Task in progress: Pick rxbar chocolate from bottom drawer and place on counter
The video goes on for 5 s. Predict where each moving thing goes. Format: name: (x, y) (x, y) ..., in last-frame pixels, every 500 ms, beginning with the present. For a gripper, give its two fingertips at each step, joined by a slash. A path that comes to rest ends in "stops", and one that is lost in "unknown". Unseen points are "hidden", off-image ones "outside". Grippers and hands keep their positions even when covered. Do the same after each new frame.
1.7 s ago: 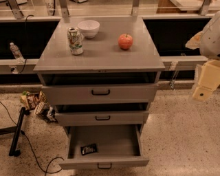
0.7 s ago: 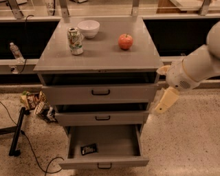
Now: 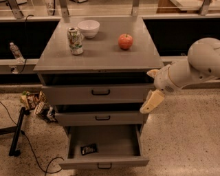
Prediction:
robot gripper: (147, 73)/(141, 112) (143, 91)/(136, 125) (138, 107)/(133, 137) (132, 116)/(126, 147) (130, 118)/(124, 148) (127, 117)/(121, 147) (117, 118)/(116, 150) (109, 120)/(111, 151) (103, 125)/(107, 155) (100, 129)/(104, 158) (98, 130)/(102, 158)

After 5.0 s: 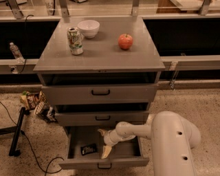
black rxbar chocolate bar: (89, 149) (89, 149) (89, 149) (89, 149) (89, 149) (89, 149) (89, 149) (89, 149) (88, 149) (92, 149) (96, 149)
robot gripper: (98, 130)/(102, 158) (94, 130)/(99, 156) (90, 129)/(95, 155) (86, 133)/(91, 152) (85, 135)/(90, 153) (85, 136)/(91, 156) (86, 139)/(91, 157) (87, 141)/(91, 156) (86, 143)/(89, 155) (90, 143)/(92, 153) (94, 143)/(95, 152)

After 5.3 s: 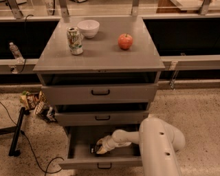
black rxbar chocolate bar: (98, 149) (102, 147) (108, 145) (106, 146) (107, 146) (114, 144) (119, 143) (122, 135) (124, 124) (125, 117) (125, 97)
robot gripper: (97, 143)/(97, 153) (101, 142)/(100, 152) (106, 140)/(106, 149) (104, 141)/(104, 150) (106, 141)/(105, 150) (112, 139)/(112, 149) (117, 137)/(116, 149) (120, 129)/(118, 141) (124, 117)/(121, 130) (124, 111)/(121, 124) (124, 90)/(122, 103)

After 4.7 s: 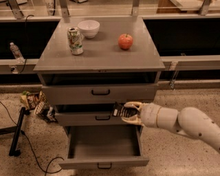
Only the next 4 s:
black rxbar chocolate bar: (125, 112) (126, 90) (123, 69) (119, 53) (113, 46) (113, 46) (114, 47) (115, 50) (113, 56)
robot gripper: (124, 105)/(122, 118) (124, 82)/(122, 96) (122, 61)/(121, 76) (118, 44)/(118, 59) (111, 38)/(111, 52) (111, 38)/(110, 51) (112, 39)/(111, 51) (117, 34)/(114, 55) (128, 19)/(119, 62)

